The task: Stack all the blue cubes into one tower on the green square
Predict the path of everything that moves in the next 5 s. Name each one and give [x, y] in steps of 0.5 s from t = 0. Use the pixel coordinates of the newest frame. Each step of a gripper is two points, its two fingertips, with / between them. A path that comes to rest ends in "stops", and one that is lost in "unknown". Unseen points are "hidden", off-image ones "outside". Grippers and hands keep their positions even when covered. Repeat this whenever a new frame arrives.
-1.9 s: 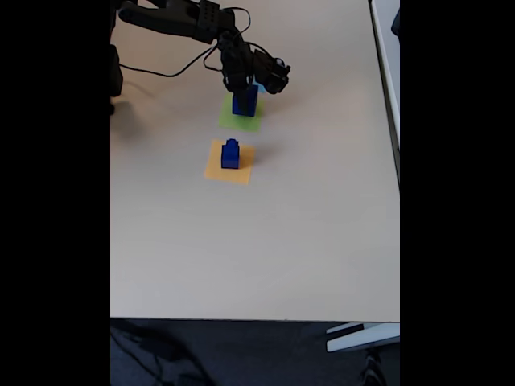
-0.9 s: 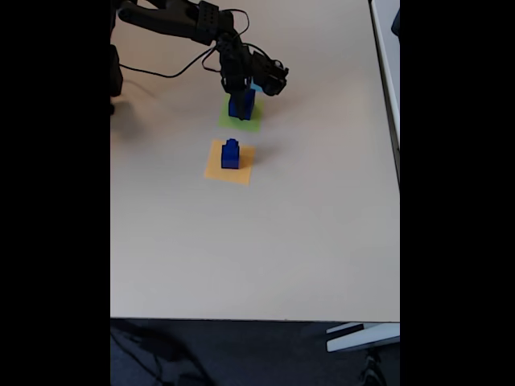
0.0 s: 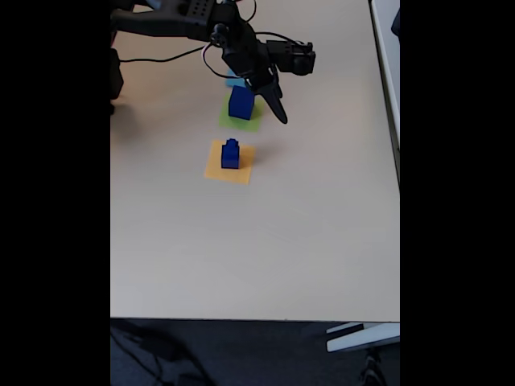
gripper: [284, 99]/[288, 125] [265, 111]/[265, 134] [252, 118]/[251, 140] [243, 123]/[242, 144] [237, 132]/[235, 153] [236, 132]/[234, 151] [235, 134]/[233, 150] [234, 135]/[233, 149] stops

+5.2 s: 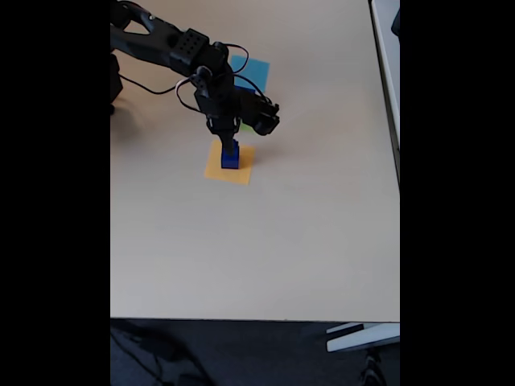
gripper: [234, 138]/[233, 152] [239, 137]/[237, 151] [239, 137]/[237, 151] [237, 138]/[236, 151] [236, 138]/[235, 145] [236, 138]/[236, 140] [249, 117]/[249, 120] [260, 89]/[260, 92] [252, 86]/[251, 88] [249, 84]/[248, 86] [246, 92]/[246, 94]

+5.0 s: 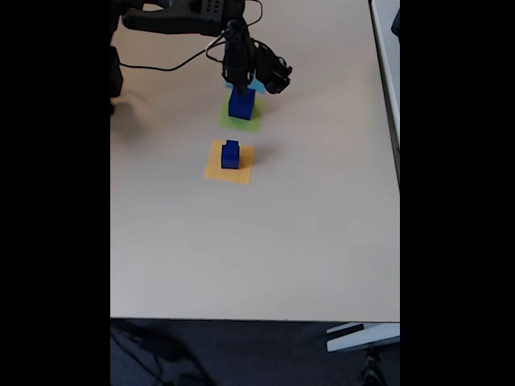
gripper: [246, 92]/[245, 94] [247, 92]/[246, 94] [247, 92]/[246, 94] [246, 93]/[244, 100] [260, 81]/[258, 98] [276, 96]/[275, 122] [257, 130]/[255, 155] [245, 138]/[242, 162] [240, 138]/[238, 161] [235, 139]/[233, 161] [233, 140]/[231, 155]

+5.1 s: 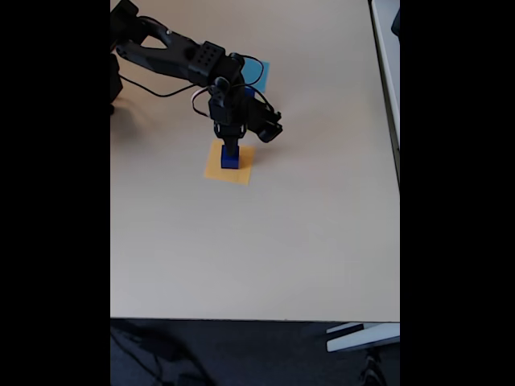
small blue cube: [232, 147] [232, 147] [238, 116] [255, 68] [257, 53] [254, 54] [253, 59] [251, 65] stops
gripper: [233, 140]/[231, 154] [232, 141]/[231, 147] [239, 112]/[238, 119] [258, 64]/[257, 71] [261, 50]/[260, 56] [257, 54]/[255, 59] [253, 58]/[252, 64] [252, 65]/[251, 70] [252, 67]/[251, 73] [254, 64]/[252, 74] [265, 58]/[265, 74]

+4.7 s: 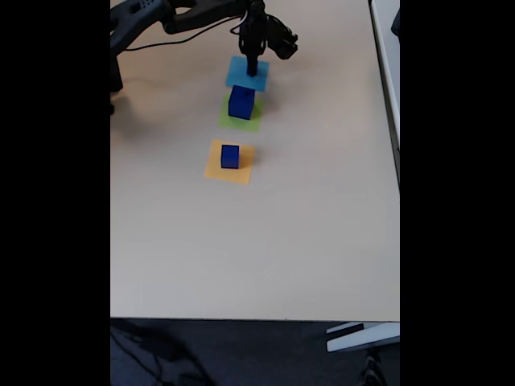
gripper: [257, 62]/[255, 75] [274, 54]/[275, 70] [273, 59]/[275, 76] [261, 68]/[260, 86] [257, 81]/[256, 98] [250, 86]/[249, 104] [248, 88]/[247, 104] [246, 88]/[245, 103] [245, 89]/[244, 103] [244, 90]/[244, 97] [244, 90]/[244, 94]

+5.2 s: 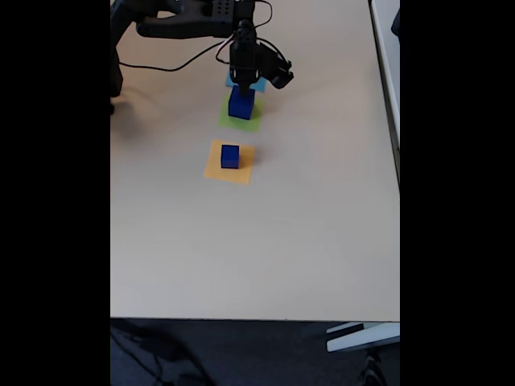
gripper: [245, 91]/[245, 93] [245, 88]/[245, 90] [250, 63]/[249, 65] [253, 59]/[252, 61] [254, 59]/[254, 61] stops

